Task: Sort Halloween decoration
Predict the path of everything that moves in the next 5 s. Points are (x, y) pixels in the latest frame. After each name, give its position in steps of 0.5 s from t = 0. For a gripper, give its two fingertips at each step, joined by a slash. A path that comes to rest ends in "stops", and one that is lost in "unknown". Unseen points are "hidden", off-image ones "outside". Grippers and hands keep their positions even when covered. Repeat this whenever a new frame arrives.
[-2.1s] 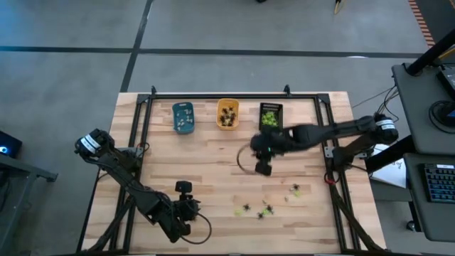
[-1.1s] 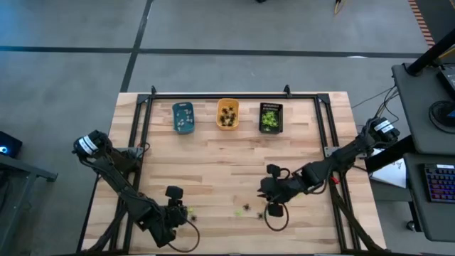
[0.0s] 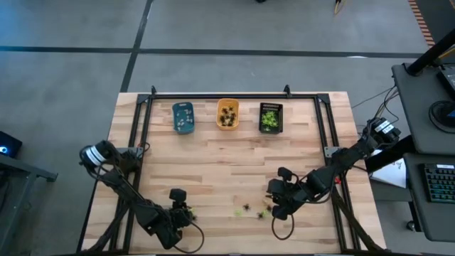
green toy spider: (191, 210) (192, 211) (195, 210) (198, 209) (203, 215) stops
robot's left gripper: (190, 208)/(190, 214) (190, 209)/(190, 210) (190, 206)/(190, 206) (193, 202)/(193, 202) (197, 204)/(197, 204) (199, 209)/(199, 209) (202, 216)/(202, 216) (202, 215)/(202, 215) (203, 211)/(203, 211) stops
robot's right gripper: (267, 196)/(267, 193) (266, 197)/(267, 194) (263, 196)/(264, 193) (247, 197)/(247, 194) (237, 196)/(237, 193) (232, 189)/(232, 187) (221, 202)/(222, 200) (214, 213)/(215, 210) (210, 214)/(214, 209) (213, 220)/(214, 211) (210, 220)/(212, 211)

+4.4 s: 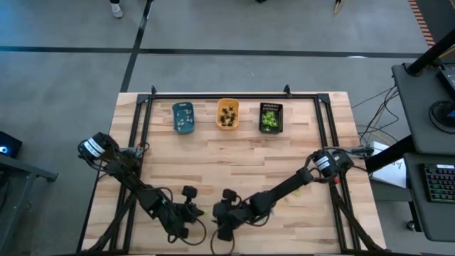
robot's left gripper: (203, 213)/(203, 213) (204, 213)/(204, 213) (204, 212)/(204, 212) (204, 212)/(204, 212) (204, 213)/(204, 213) (202, 212)/(202, 212) (199, 210)/(199, 210) (196, 210)/(196, 210) (198, 202)/(198, 202) (203, 191)/(203, 191) (203, 190)/(203, 190)
robot's right gripper: (213, 220)/(214, 211) (211, 221)/(212, 212) (207, 215)/(209, 206) (206, 214)/(208, 210) (207, 213)/(208, 211) (207, 212)/(208, 211) (207, 212)/(207, 212) (216, 193)/(216, 193) (252, 135)/(252, 135) (276, 109)/(276, 108) (279, 112)/(280, 111)

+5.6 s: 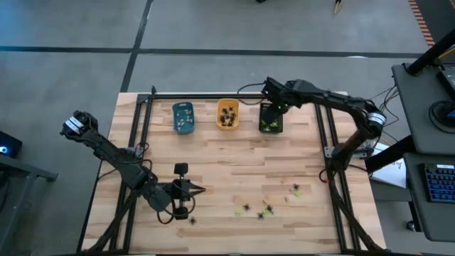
black toy spider: (247, 207) (247, 207) (247, 207) (247, 207) (247, 207) (247, 207) (247, 207) (247, 207) (248, 207) (246, 202) (237, 182)
robot's left gripper: (205, 189)/(205, 189) (209, 192)/(209, 192) (222, 201)/(222, 201) (242, 196)/(243, 201) (250, 199)/(252, 210) (246, 198)/(249, 210) (247, 202)/(249, 214) (247, 204)/(248, 210) (247, 205)/(248, 208) (248, 202)/(249, 206) (237, 186)/(238, 190)
robot's right gripper: (273, 112)/(275, 110) (259, 141)/(260, 138) (261, 189)/(261, 186) (269, 202)/(269, 199) (269, 201)/(269, 197) stops

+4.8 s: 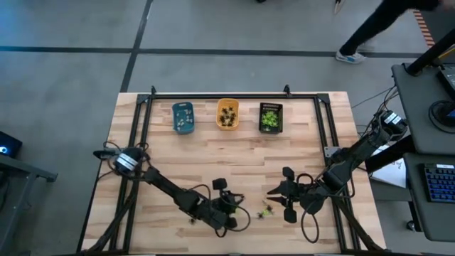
black toy spider: (242, 197) (228, 161) (230, 116) stops
robot's left gripper: (242, 195)/(243, 199) (229, 159)/(231, 163) (226, 113)/(228, 116) (226, 103)/(228, 105) (226, 103)/(228, 106) (224, 102)/(229, 108) (232, 113)/(236, 121) (220, 147)/(223, 157) (209, 175)/(211, 186) (206, 182)/(207, 193) (206, 179)/(207, 190)
robot's right gripper: (268, 198)/(268, 195) (267, 197)/(267, 194) (267, 195)/(267, 191) (266, 192)/(266, 188) (266, 192)/(266, 188) (266, 192)/(266, 188) (262, 188)/(262, 185) (263, 184)/(264, 181) (275, 191)/(275, 188) (283, 194)/(283, 191) (289, 199)/(287, 192)

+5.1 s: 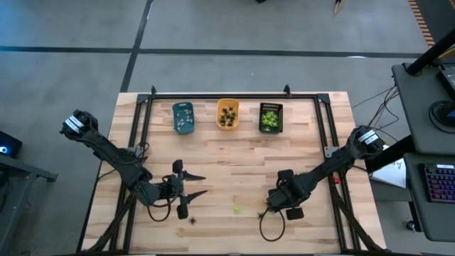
small toy skull: hidden hidden hidden hidden hidden (218, 168) (193, 125) (183, 119) hidden hidden hidden
robot's left gripper: (206, 179)/(207, 190) (206, 179)/(207, 190) (206, 179)/(207, 190) (205, 178)/(207, 189) (201, 172)/(203, 183) (191, 166)/(193, 177) (179, 155)/(181, 166) (176, 151)/(178, 163) (174, 152)/(178, 161) (171, 146)/(176, 151) (158, 139)/(162, 142)
robot's right gripper: (288, 201)/(287, 194) (290, 202)/(288, 197) (288, 202)/(287, 199) (286, 202)/(285, 200) (265, 199)/(264, 197) (218, 170)/(218, 167) (193, 127)/(194, 125) (184, 119)/(185, 117) (199, 126)/(199, 125) (215, 140)/(215, 139) (219, 147)/(219, 146)

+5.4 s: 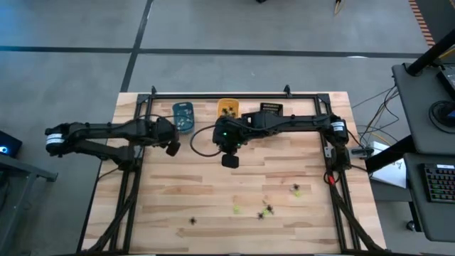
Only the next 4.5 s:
robot's left gripper: (163, 136)/(165, 138) (165, 138)/(166, 138) (163, 138)/(164, 139) (161, 137)/(165, 139) (163, 139)/(166, 140) (164, 139)/(165, 140) (164, 139)/(165, 140) (170, 127)/(171, 128) (182, 114)/(184, 114) (181, 112)/(185, 115)
robot's right gripper: (221, 149)/(221, 148) (223, 155)/(223, 154) (223, 155)/(223, 154) (223, 155)/(223, 154) (223, 155)/(223, 154) (223, 155)/(223, 154) (223, 155)/(223, 154) (228, 156)/(228, 155) (246, 164)/(246, 163) (256, 172)/(256, 171)

